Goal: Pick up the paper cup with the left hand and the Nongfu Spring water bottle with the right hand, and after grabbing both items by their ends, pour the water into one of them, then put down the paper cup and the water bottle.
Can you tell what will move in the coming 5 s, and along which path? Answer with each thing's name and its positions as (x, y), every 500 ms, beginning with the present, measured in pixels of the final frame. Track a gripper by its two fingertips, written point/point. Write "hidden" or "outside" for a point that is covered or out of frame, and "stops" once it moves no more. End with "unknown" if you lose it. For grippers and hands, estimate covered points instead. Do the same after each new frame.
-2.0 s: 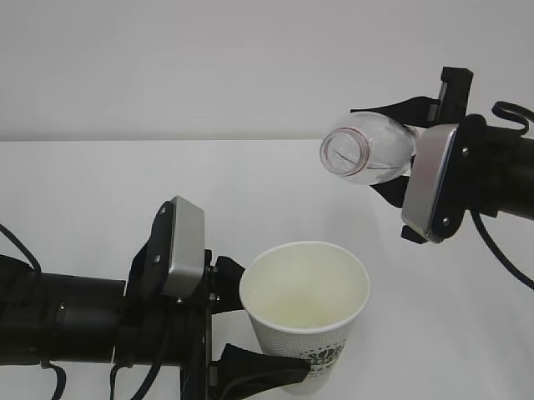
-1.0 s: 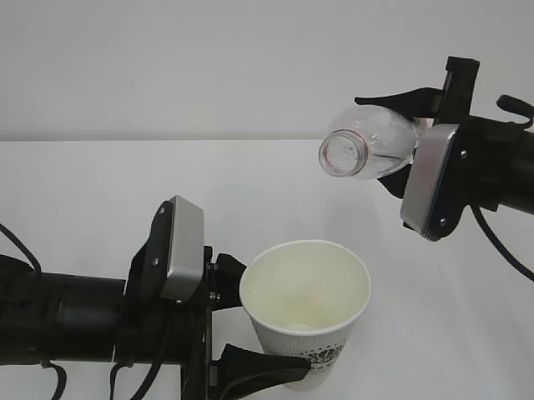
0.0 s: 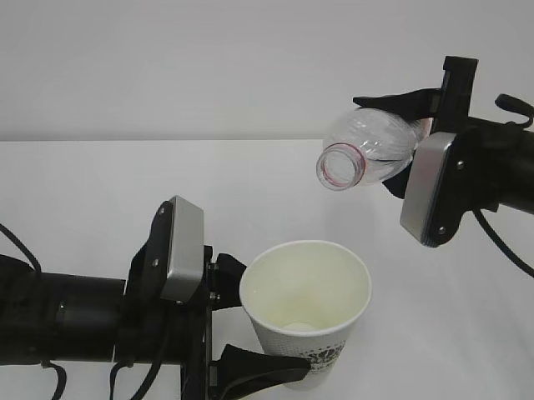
clear water bottle with red label: (375, 143) (375, 125) (374, 111) (373, 109) (371, 107) (371, 106) stops
robot's left gripper: (291, 305)/(303, 366) (291, 305)/(303, 366) (291, 302)/(303, 362) (290, 296)/(303, 354) stops
robot's right gripper: (349, 147)/(358, 105) (348, 133)/(357, 91) (347, 115)/(356, 71) (346, 114)/(355, 70) (345, 109)/(354, 65) (345, 108)/(353, 64) (344, 105)/(352, 61) stops

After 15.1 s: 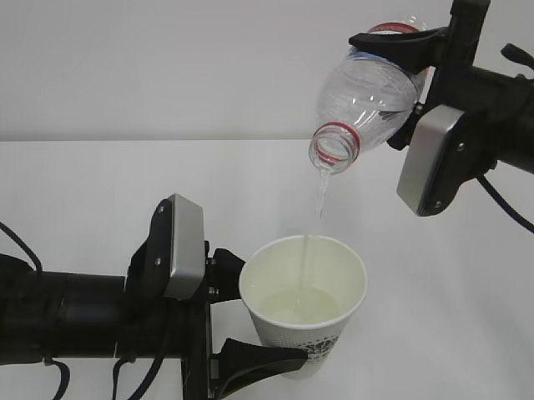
robot's left gripper: (288, 296)/(300, 356) (288, 296)/(300, 355) (286, 288)/(301, 344) (286, 287)/(301, 343) (286, 287)/(300, 344) (286, 287)/(300, 344) (286, 287)/(300, 343) (290, 296)/(302, 356) stops
robot's right gripper: (347, 90)/(356, 45) (347, 89)/(356, 44) (347, 89)/(356, 44) (347, 88)/(356, 44) (347, 87)/(356, 42) (346, 83)/(356, 38) (346, 82)/(356, 37) stops

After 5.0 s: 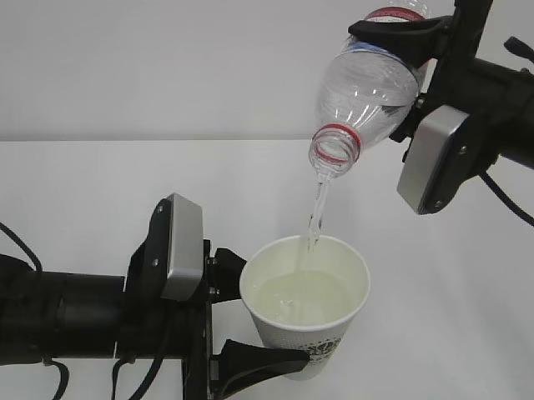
clear water bottle with red label: (372, 83) (372, 82) (372, 79) (375, 77) (378, 73) (388, 56) (391, 46) (394, 38) (395, 35) (396, 39) (398, 50)
robot's right gripper: (346, 78)/(356, 33) (346, 77)/(356, 31) (346, 77)/(357, 31) (345, 76)/(358, 28) (344, 76)/(359, 27) (347, 68)/(370, 20) (347, 65)/(373, 19) (346, 63)/(374, 22) (346, 60)/(374, 24) (345, 58)/(374, 28) (347, 72)/(375, 46)

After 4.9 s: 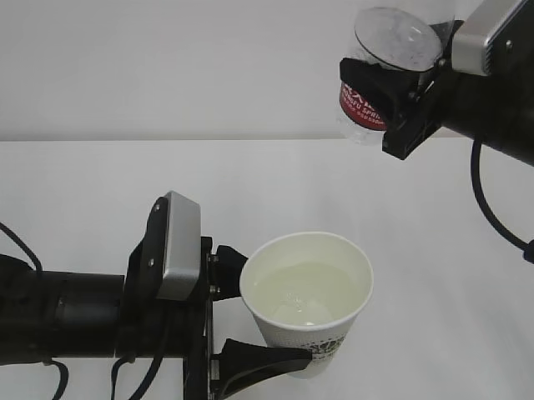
white paper cup: (306, 303) (306, 303) (306, 303) (306, 303) (306, 303) (306, 303) (306, 303) (306, 302) (306, 300) (303, 290) (294, 262)
clear water bottle with red label: (397, 47) (400, 57) (402, 67) (418, 67) (442, 67) (460, 65) (491, 63) (507, 68) (505, 77) (503, 83) (503, 83)
robot's left gripper: (294, 293)/(305, 354) (294, 293)/(305, 354) (294, 292)/(305, 354) (294, 292)/(305, 354) (294, 292)/(305, 354) (294, 292)/(305, 354) (294, 292)/(305, 354) (294, 292)/(305, 354) (293, 292)/(305, 354) (290, 281)/(305, 338) (283, 259)/(303, 309)
robot's right gripper: (347, 70)/(374, 42) (351, 84)/(377, 66) (358, 88)/(384, 72) (379, 80)/(406, 69) (407, 85)/(436, 75) (417, 82)/(447, 73) (462, 76)/(493, 70) (476, 76)/(508, 70) (470, 95)/(501, 89) stops

